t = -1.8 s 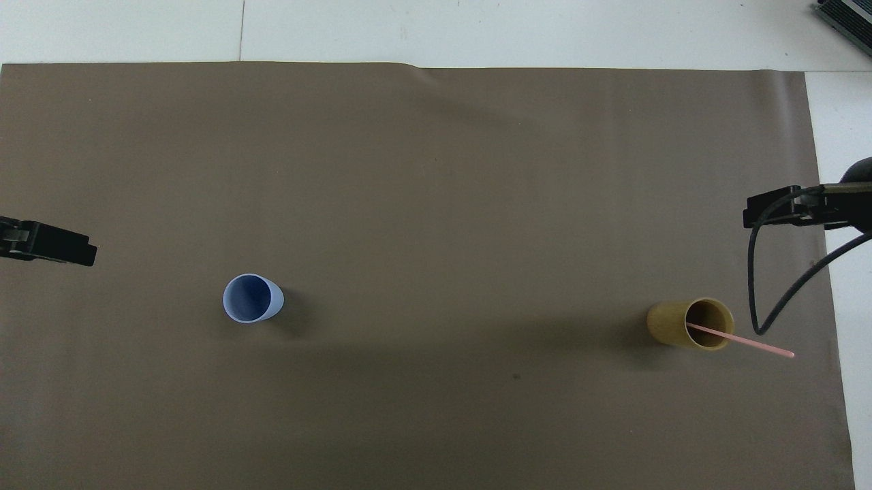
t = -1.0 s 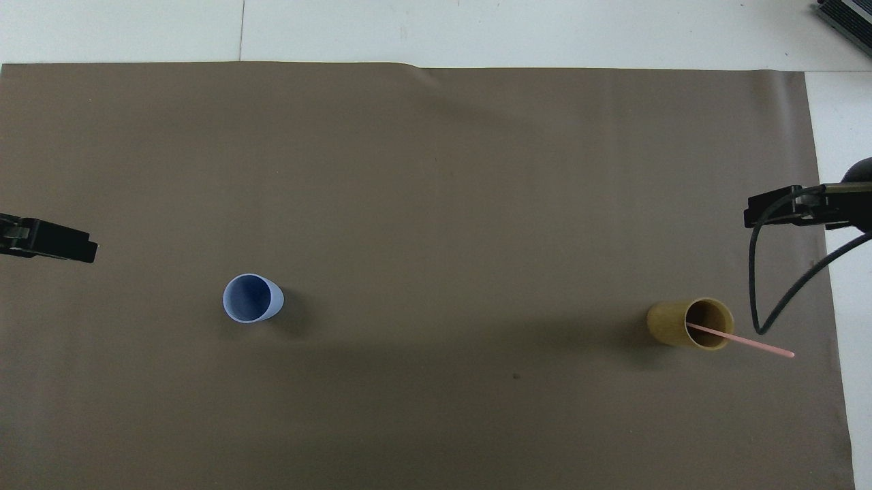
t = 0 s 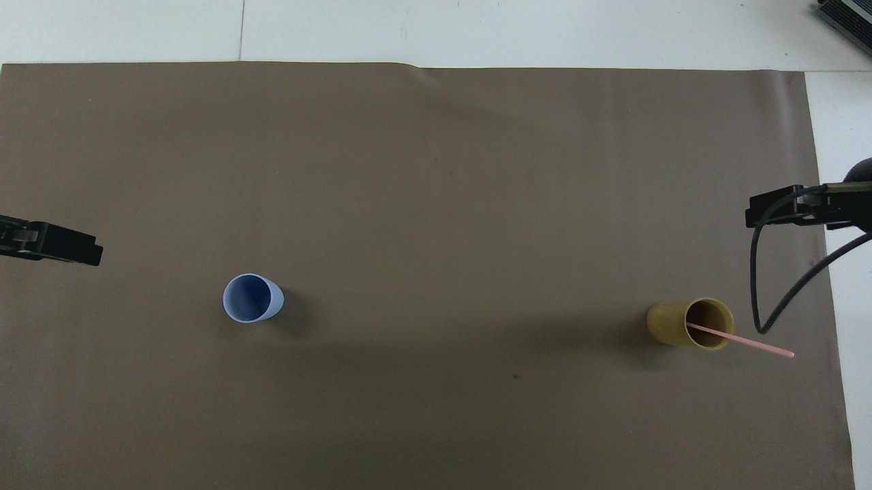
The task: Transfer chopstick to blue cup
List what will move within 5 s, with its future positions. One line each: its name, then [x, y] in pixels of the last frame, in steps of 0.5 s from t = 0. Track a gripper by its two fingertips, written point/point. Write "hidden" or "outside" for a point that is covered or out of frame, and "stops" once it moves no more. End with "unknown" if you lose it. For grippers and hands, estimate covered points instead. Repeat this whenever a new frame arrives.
blue cup: [253, 298] [253, 298] [253, 298] [253, 298] [253, 298] [257, 296] [280, 261] [400, 264] [441, 281] [437, 284] [429, 283]
robot's left gripper: [87, 250]/[6, 241] [147, 251]/[80, 246] [208, 269]/[151, 270] [235, 286]/[182, 288] [258, 295]/[208, 297] [240, 291]/[227, 292] [243, 256]/[241, 257] [376, 262]/[373, 262] [415, 277]/[413, 277] [412, 281]/[409, 281] [411, 264]/[379, 266]
robot's right gripper: [829, 220]/[753, 218] [829, 220]/[753, 218] [830, 220]/[754, 218] [830, 220]/[753, 218] [829, 220]/[753, 218] [829, 220]/[753, 218] [830, 221]/[754, 218] [829, 222]/[754, 220] [829, 224]/[753, 221] [830, 226]/[759, 221] [814, 257]/[757, 261]

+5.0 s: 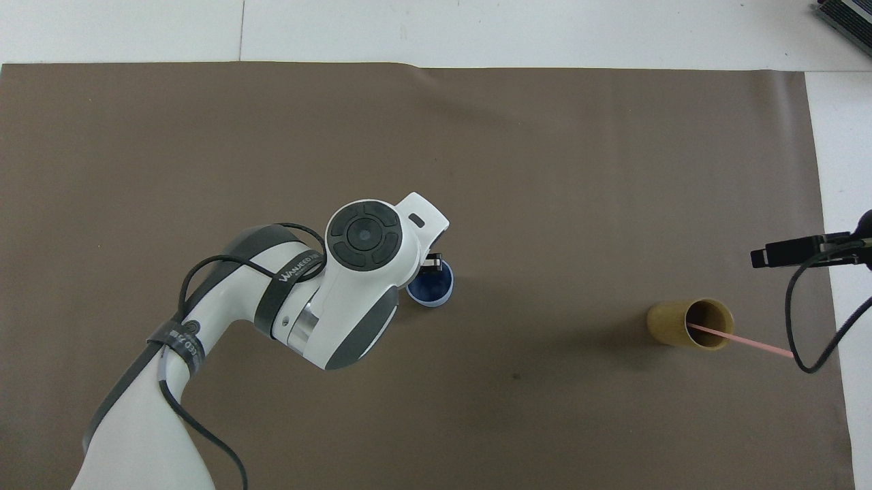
pink chopstick: [730, 336] [730, 336] [730, 336] [730, 336] [732, 334] [740, 318] [754, 312] [746, 316] [705, 315] [650, 302] [584, 285]
yellow cup: [691, 324] [691, 324] [691, 324] [691, 324] [691, 324] [686, 311] [683, 302] stops
robot's left gripper: [413, 268]/[384, 269] [343, 228]/[285, 236] [219, 228]/[156, 228] [133, 235]/[68, 228] [91, 230]/[16, 220] [76, 242]/outside [71, 248]/outside [73, 249]/outside [64, 248]/outside stops
robot's right gripper: [813, 254]/[756, 257] [804, 301]/[756, 308] [797, 334]/[766, 342] [775, 343]/[760, 348] [766, 340]/[763, 341] [785, 315]/[782, 315] [787, 317]/[782, 316] [783, 313]/[777, 311] [743, 312]/[738, 309] [677, 298]/[673, 293] [621, 276]/[619, 270]

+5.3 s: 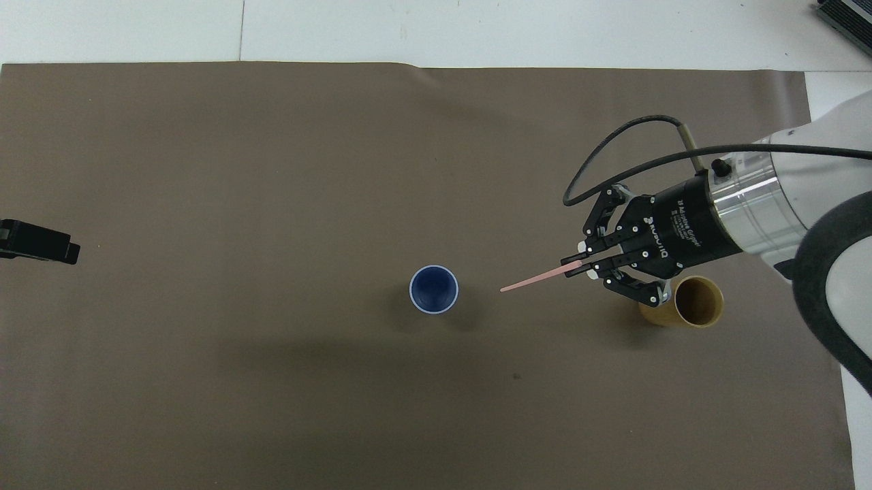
pink chopstick: [541, 276] [514, 272] [479, 275] [454, 281] [450, 287] [447, 291] [433, 312] stops
robot's right gripper: [569, 270]/[567, 265] [542, 263]/[540, 258] [465, 275]/[463, 270] [462, 280]/[459, 275] [458, 285]/[456, 280] [452, 291]/[450, 287] [458, 307]/[443, 275] [493, 328]/[453, 284] [581, 337]/[523, 303] [685, 296]/[613, 283] [759, 253]/[683, 257]

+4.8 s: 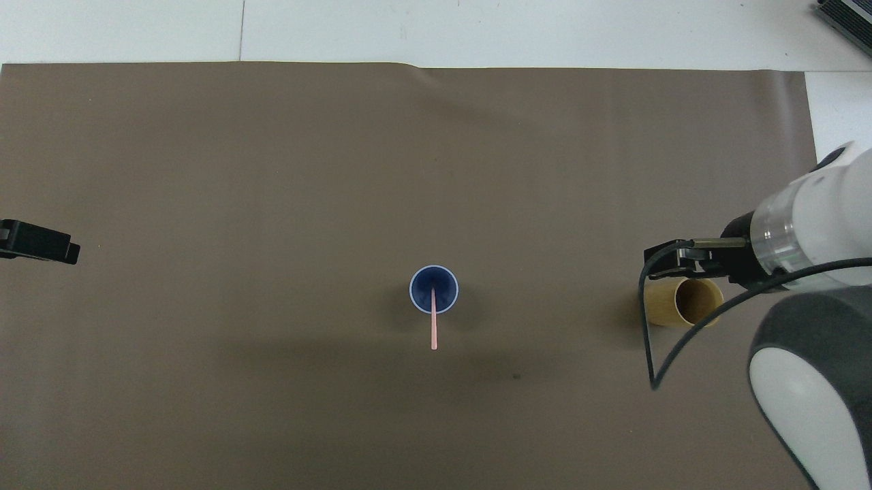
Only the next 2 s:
robot's right gripper: [729, 273]/[655, 270] [762, 243]/[685, 248] [759, 242]/[683, 246] [760, 226]/[684, 230] [784, 223]/[708, 224]

